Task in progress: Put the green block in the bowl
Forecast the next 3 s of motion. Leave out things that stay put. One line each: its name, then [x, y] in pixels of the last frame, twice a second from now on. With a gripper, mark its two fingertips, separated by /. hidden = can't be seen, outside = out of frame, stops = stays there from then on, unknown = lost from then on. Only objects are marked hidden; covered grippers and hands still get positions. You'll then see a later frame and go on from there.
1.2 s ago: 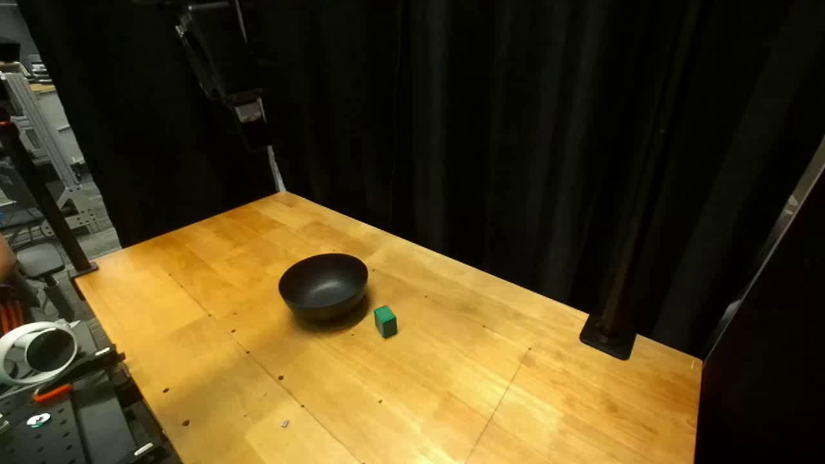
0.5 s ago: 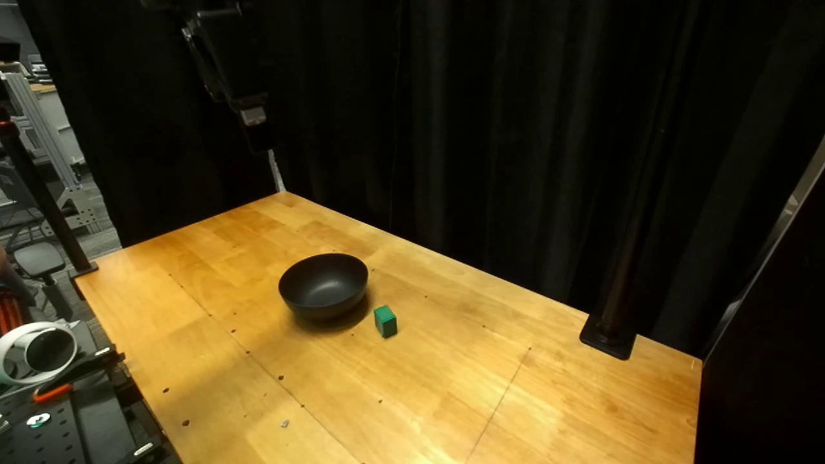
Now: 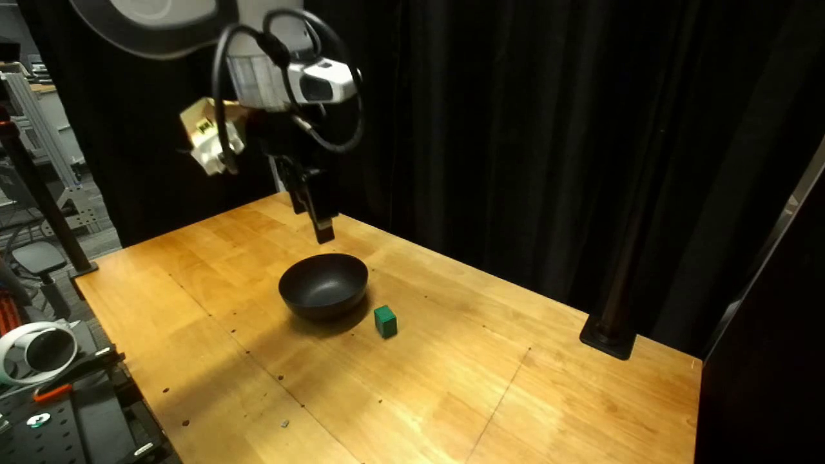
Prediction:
gripper: [326, 241]/[304, 214] [372, 285]/[349, 256] [380, 313]/[361, 279] [383, 326]/[365, 293] [391, 332]/[373, 301] [389, 335]/[377, 314] [400, 321]/[391, 306]

